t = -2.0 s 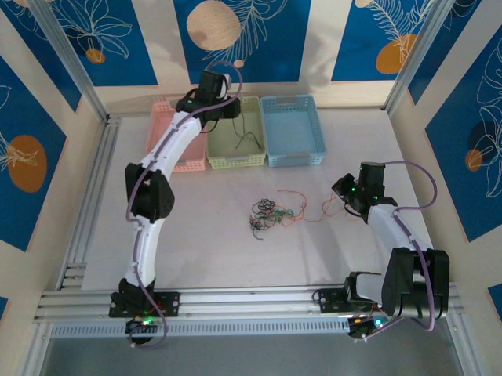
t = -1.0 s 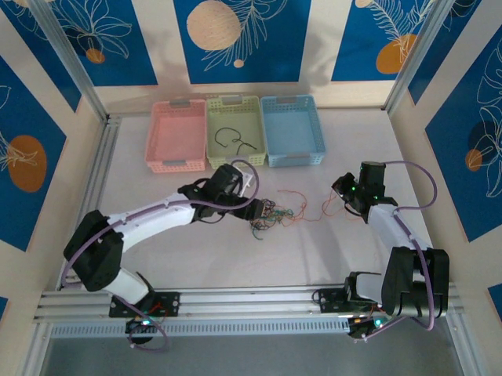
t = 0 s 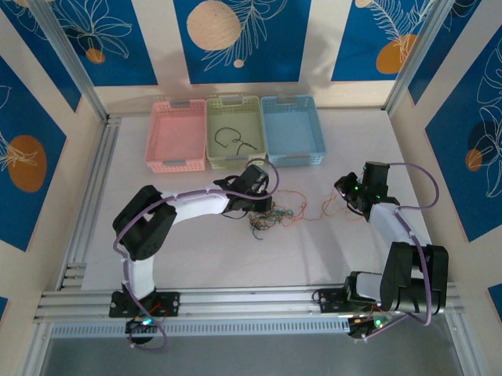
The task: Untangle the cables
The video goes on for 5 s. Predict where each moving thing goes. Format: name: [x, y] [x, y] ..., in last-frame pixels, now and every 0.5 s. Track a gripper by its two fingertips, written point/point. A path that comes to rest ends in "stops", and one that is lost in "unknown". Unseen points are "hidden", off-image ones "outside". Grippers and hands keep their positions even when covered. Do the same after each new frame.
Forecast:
long orange cable: [315, 208] [310, 205] [304, 202] [300, 200] [296, 201] [296, 202] [297, 202] [297, 203] [296, 205] stops
long black cable: [262, 213] [250, 213] [238, 212] [224, 208] [209, 205] [198, 206] [191, 206] [179, 204] [184, 208] [209, 218] [210, 222]
green cable: [276, 215] [268, 212] [259, 210] [251, 205] [246, 200] [246, 199] [247, 197] [249, 200] [249, 208] [253, 212] [253, 212]
green cable: [263, 222] [255, 221] [246, 220] [238, 215] [232, 206] [231, 203] [229, 202] [233, 207] [231, 215] [236, 218] [236, 218]
short orange cable: [272, 217] [264, 215] [255, 214] [246, 209] [240, 207] [239, 209] [239, 209] [242, 210] [240, 217] [245, 220] [245, 220]
robot's left gripper: [262, 203]/[269, 204] [258, 206]/[259, 206] [220, 202]/[221, 202] [182, 200]/[182, 200] [155, 196]/[156, 196] [133, 205]/[134, 204] [107, 203]/[108, 203] [79, 200]/[80, 200] [83, 190]/[84, 190] [176, 205]/[179, 205] [198, 209]/[217, 214]

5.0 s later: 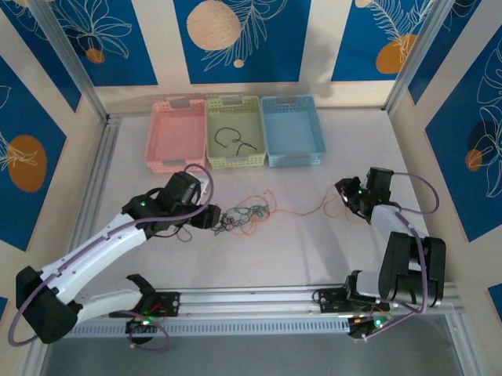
long orange cable: [296, 209] [293, 209] [292, 209] [292, 209] [292, 209] [289, 208] [282, 202] [263, 179] [244, 175] [239, 180] [239, 181]
long black cable: [210, 222] [210, 222] [210, 222] [210, 222] [210, 222] [210, 222] [210, 222] [246, 206] [256, 200] [251, 201] [251, 201]
green cable: [253, 212] [253, 212] [253, 212] [253, 212] [253, 212] [253, 212] [251, 210] [252, 182] [248, 175] [247, 179] [247, 179]
green cable: [236, 218] [236, 218] [236, 218] [236, 218] [236, 218] [236, 218] [236, 218] [248, 191] [248, 184] [246, 188] [247, 188]
short orange cable: [245, 220] [245, 220] [245, 220] [245, 220] [245, 220] [245, 220] [245, 219] [254, 196] [249, 190] [243, 193] [244, 193]
robot's left gripper: [198, 209]/[216, 214] [189, 209]/[209, 217] [173, 206]/[196, 213] [170, 205]/[193, 212] [169, 205]/[193, 212] [169, 204]/[193, 212] [169, 204]/[193, 212] [187, 208]/[208, 218] [206, 205]/[225, 216] [217, 184]/[236, 196] [229, 177]/[240, 184]
robot's right gripper: [337, 185]/[340, 190] [329, 175]/[336, 183] [288, 193]/[295, 200] [287, 203]/[292, 211] [286, 207]/[291, 214] [283, 206]/[287, 212] [281, 202]/[282, 202] [261, 149]/[261, 149] [248, 153]/[248, 153] [246, 156]/[247, 156] [246, 157]/[246, 157]

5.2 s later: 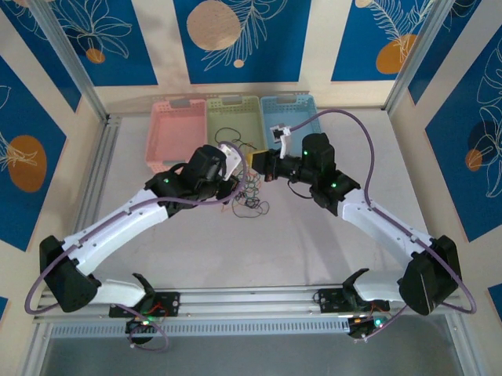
long orange cable: [238, 181] [251, 182] [254, 185] [262, 194] stops
long black cable: [251, 201] [249, 207] [260, 209] stops
green cable: [247, 179] [254, 172] [275, 175] [278, 188] [282, 191] stops
green cable: [247, 188] [249, 185] [274, 188] [266, 193] [263, 193] stops
short orange cable: [244, 193] [242, 206] [275, 208] [272, 212] stops
robot's left gripper: [234, 179]/[235, 180] [209, 194]/[209, 195] [190, 203]/[190, 203] [187, 206]/[208, 213] [218, 197]/[236, 205] [246, 189]/[258, 194] [254, 188]/[263, 190] [250, 191]/[260, 194] stops
robot's right gripper: [248, 156]/[248, 156] [293, 149]/[293, 149] [313, 152]/[313, 152] [279, 154]/[279, 154] [265, 157]/[265, 157] stops

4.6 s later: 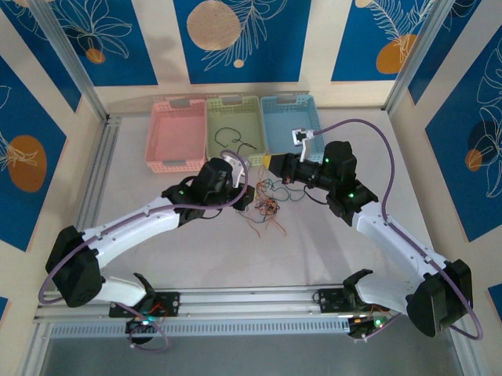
long orange cable: [264, 197] [264, 197] [262, 200] [263, 201] [276, 197] [292, 184] [305, 157] [323, 116] [338, 96] [312, 84] [307, 76]
long black cable: [261, 209] [261, 209] [262, 212] [257, 215] [249, 219] [247, 220] stops
green cable: [282, 191] [282, 191] [283, 191] [283, 191] [280, 193] [277, 194] [276, 195] stops
green cable: [262, 194] [262, 195] [255, 205] [243, 217] [227, 226] [219, 226] [213, 226] stops
short orange cable: [271, 213] [270, 213] [265, 215] [256, 216] [247, 217] [243, 217] [240, 216] stops
robot's left gripper: [254, 192]/[255, 192] [252, 193]/[258, 194] [254, 194]/[255, 194] [230, 219]/[230, 219] [210, 226]/[210, 226] [199, 227]/[199, 227] [190, 230]/[191, 230] [186, 231]/[187, 232] stops
robot's right gripper: [264, 158]/[264, 158] [264, 158]/[264, 158] [264, 158]/[264, 158] [298, 153]/[298, 153] [350, 153]/[350, 153] [358, 153]/[358, 153] [363, 101]/[363, 101] [363, 32]/[363, 32] [353, 34]/[353, 34] [330, 27]/[331, 28] outside

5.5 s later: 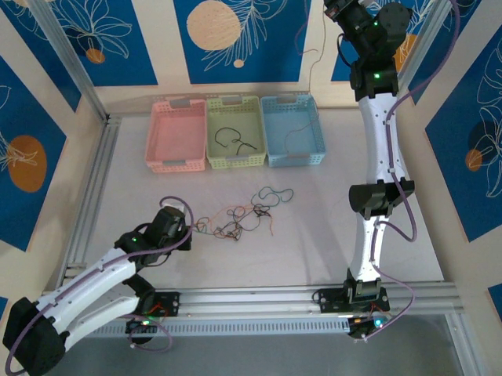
long orange cable: [308, 70] [306, 48] [303, 46] [301, 48] [295, 75] [289, 112] [292, 119] [293, 121] stops
robot's right gripper: outside outside outside outside [305, 9]/[306, 9] [294, 69]/[294, 70] [295, 84]/[298, 86] [289, 109]/[296, 115] [291, 124]/[301, 131] [326, 101]/[335, 109] [319, 100]/[328, 108]

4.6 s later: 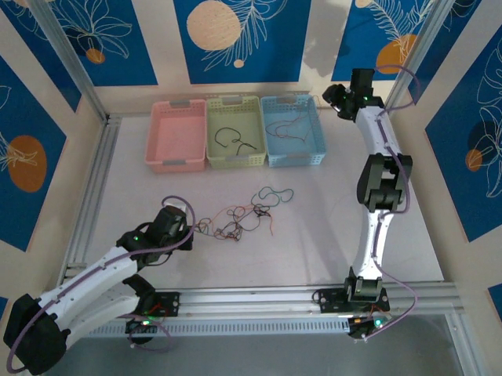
green cable: [273, 196] [273, 196] [273, 196] [273, 196] [273, 196] [273, 196] [273, 196] [274, 195] [287, 179] [296, 166] [258, 163]
robot's right gripper: [327, 95]/[336, 104] [316, 103]/[325, 110] [307, 98]/[314, 103] [298, 105]/[304, 109] [279, 113]/[287, 116] [249, 178]/[258, 178] [246, 194]/[257, 195] [250, 196]/[250, 196] [264, 173]/[264, 173] [301, 165]/[301, 165] [249, 161]/[250, 161]

